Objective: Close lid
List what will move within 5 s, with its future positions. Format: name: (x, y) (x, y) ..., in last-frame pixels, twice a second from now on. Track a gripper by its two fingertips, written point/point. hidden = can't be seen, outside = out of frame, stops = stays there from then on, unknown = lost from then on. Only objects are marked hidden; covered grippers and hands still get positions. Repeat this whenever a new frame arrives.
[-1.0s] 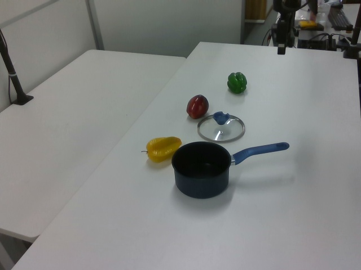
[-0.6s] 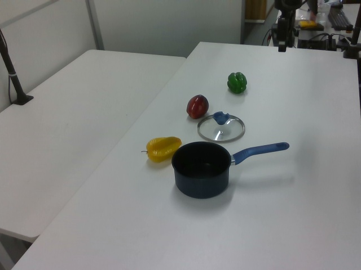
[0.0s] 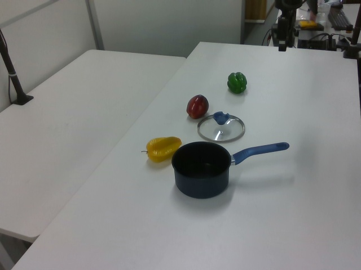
glass lid with blue knob: (221, 127) (221, 127) (221, 127) (221, 127) (221, 127) (222, 126) (226, 124) (225, 114) (216, 122) (201, 134) (199, 148)
gripper: (289, 40)/(283, 52) (267, 53)/(257, 63) (239, 83)/(229, 94) (226, 106)/(217, 118) (226, 111)/(217, 123) (225, 114)/(218, 124) (227, 116)/(221, 125) (230, 98)/(223, 107) (219, 107)/(213, 118) (202, 120)/(197, 131) (201, 134)/(196, 145)

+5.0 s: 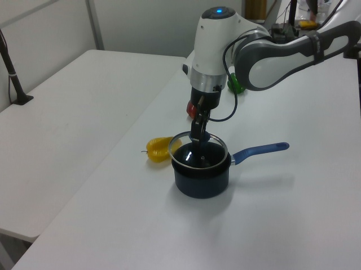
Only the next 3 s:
glass lid with blue knob: (199, 149) (199, 152) (200, 157) stops
gripper: (201, 134)/(196, 145) (201, 136)/(196, 148) (202, 141)/(197, 154) (202, 142)/(198, 154) (204, 139)/(198, 155) (207, 129)/(200, 147) (245, 73)/(237, 87)

